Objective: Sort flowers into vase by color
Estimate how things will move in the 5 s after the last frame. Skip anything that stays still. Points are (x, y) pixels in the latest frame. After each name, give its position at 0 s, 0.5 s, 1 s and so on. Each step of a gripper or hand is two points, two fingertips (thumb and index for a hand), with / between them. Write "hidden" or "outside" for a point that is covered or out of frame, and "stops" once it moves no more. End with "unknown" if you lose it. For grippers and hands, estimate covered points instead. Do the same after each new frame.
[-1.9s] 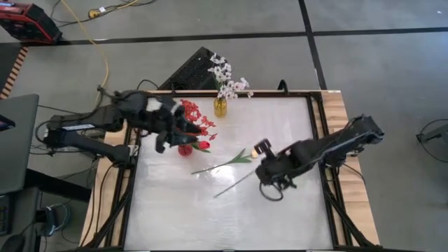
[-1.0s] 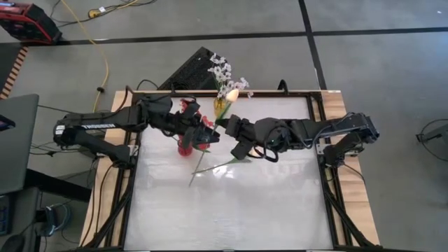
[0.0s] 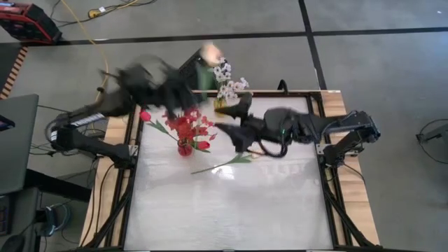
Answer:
cream tulip with green stem: (205, 81) (192, 71) (180, 61) (177, 57) (188, 62) (199, 68) (205, 75) (211, 81) (214, 87) (216, 90) (207, 85)
robot's left gripper: (209, 104)/(209, 104) (155, 33)/(155, 33) (162, 44)/(162, 44) (184, 57)/(184, 57) (197, 64)/(197, 64) (204, 66)/(204, 66) (210, 73)/(210, 73) (214, 78)/(214, 78) (219, 88)/(219, 88) (220, 92)/(220, 93) (212, 86)/(215, 93)
robot's right gripper: (214, 126)/(215, 112) (233, 148)/(233, 133) (242, 157)/(244, 143) (244, 159)/(247, 145) (247, 160)/(249, 147) stops

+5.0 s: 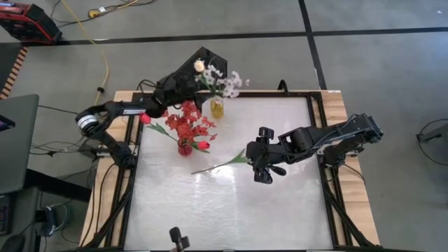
cream tulip with green stem: (229, 162) (229, 162) (229, 162) (229, 162) (234, 159) (243, 146) (258, 100) (273, 55) (268, 42) (249, 51) (230, 59)
robot's left gripper: (212, 86)/(215, 93) (200, 86)/(203, 95) (174, 60)/(182, 68) (160, 61)/(168, 69) (164, 66)/(171, 75) (164, 67)/(171, 75) (164, 68)/(171, 76) stops
robot's right gripper: (248, 163)/(250, 150) (244, 157)/(249, 146) (231, 153)/(242, 149) (227, 161)/(238, 164) (227, 157)/(236, 162) (239, 151)/(239, 151) (258, 107)/(258, 107) (276, 61)/(276, 61) (250, 29)/(250, 29) (231, 47)/(231, 47) (224, 56)/(224, 56)

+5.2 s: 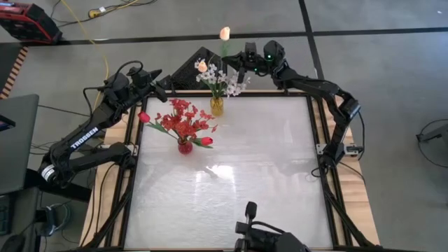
cream tulip with green stem: (223, 63) (223, 65) (223, 68) (223, 72) (221, 78) (221, 81) (227, 76) (229, 76) (232, 72) stops
hand on the right: outside outside outside outside outside outside outside (260, 241)/(267, 228) (272, 239)/(280, 224) (290, 238)/(298, 225) (285, 230)/(294, 215)
robot's right gripper: (223, 58)/(223, 58) (225, 61)/(225, 61) (225, 61)/(225, 61) (223, 67)/(223, 67) (221, 74)/(221, 74) (222, 78)/(222, 77) (223, 81)/(225, 75) (231, 83)/(233, 72) (239, 80)/(240, 68) (252, 62)/(256, 49) (251, 35)/(252, 34)

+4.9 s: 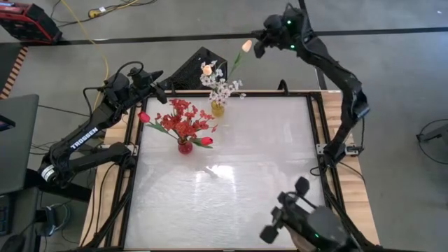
cream tulip with green stem: (232, 72) (229, 76) (228, 78) stops
hand on the right: (287, 228)/(295, 213) (279, 238)/(286, 223) outside outside outside outside outside outside outside outside outside
robot's left gripper: (163, 72)/(170, 77) (163, 73)/(170, 78) (163, 73)/(170, 78) (155, 69)/(162, 76) (173, 106)/(170, 118) (175, 147)/(170, 158) (176, 150)/(174, 158) (173, 148)/(174, 155) (173, 149)/(174, 155) (173, 150)/(174, 152) (173, 149)/(173, 150)
robot's right gripper: (253, 33)/(253, 33) (246, 42)/(246, 42) (239, 54)/(240, 54) (248, 48)/(249, 48) (243, 89)/(243, 89) (248, 134)/(248, 134) (262, 136)/(262, 135) (267, 133)/(267, 133) (268, 132)/(268, 131) (268, 135)/(268, 134) (272, 139)/(272, 139)

